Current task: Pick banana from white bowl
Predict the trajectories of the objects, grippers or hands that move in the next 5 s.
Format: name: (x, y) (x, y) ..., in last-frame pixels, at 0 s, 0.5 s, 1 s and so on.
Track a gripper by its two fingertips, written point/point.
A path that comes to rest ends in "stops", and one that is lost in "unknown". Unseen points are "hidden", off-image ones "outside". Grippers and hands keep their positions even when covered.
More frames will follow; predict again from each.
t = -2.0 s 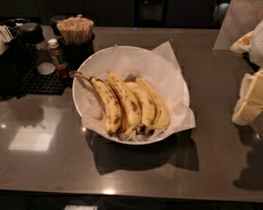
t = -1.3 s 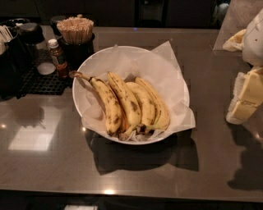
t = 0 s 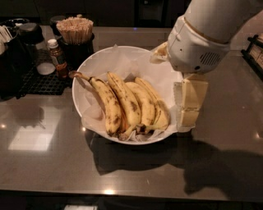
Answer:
robot gripper: (183, 129)/(151, 60) (172, 129)/(137, 61) (166, 124)/(130, 54) (156, 119)/(117, 47) (144, 114)/(102, 47) (132, 109)/(87, 46) (125, 110)/(83, 50) (125, 112)/(87, 57) (125, 113)/(91, 62) (124, 116)/(91, 66) (124, 120)/(91, 71)

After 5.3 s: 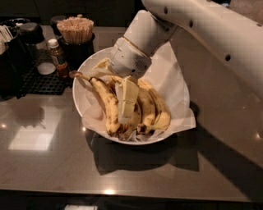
spotted yellow banana: (107, 100) (107, 100) (107, 100) (107, 100) (106, 100) (105, 100) (108, 105) (113, 111) (119, 111) (127, 110) (138, 108)
white bowl: (131, 95) (131, 95) (131, 95) (131, 95) (130, 95) (129, 94) (129, 95) (130, 97) (130, 98) (134, 99) (137, 100)
white paper liner: (138, 94) (138, 94) (138, 94) (138, 94) (137, 93) (135, 93) (137, 96) (140, 99) (142, 99) (146, 99) (149, 99)
pile of bananas: (139, 107) (139, 107) (139, 107) (139, 107) (138, 106) (137, 106) (138, 107) (141, 108) (142, 110) (145, 111) (146, 112)
robot gripper: (124, 122)/(91, 74) (126, 121)/(98, 76) (119, 121)/(97, 76) (109, 117)/(95, 77) (101, 118)/(94, 77) (97, 116)/(92, 79) (93, 110)/(91, 84) (91, 106)/(90, 91) (97, 103)/(93, 89) (108, 98)/(106, 85) (124, 93)/(122, 79)

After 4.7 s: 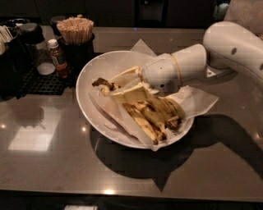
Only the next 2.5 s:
spotted yellow banana: (129, 110) (142, 107) (155, 105) (168, 102) (179, 94) (187, 88)
white bowl: (136, 100) (138, 101) (140, 102) stops
robot gripper: (112, 96)/(110, 83) (130, 92)/(127, 78) (148, 88)/(145, 72) (166, 84)/(164, 67) (183, 78)/(182, 59) (193, 73)/(192, 52)

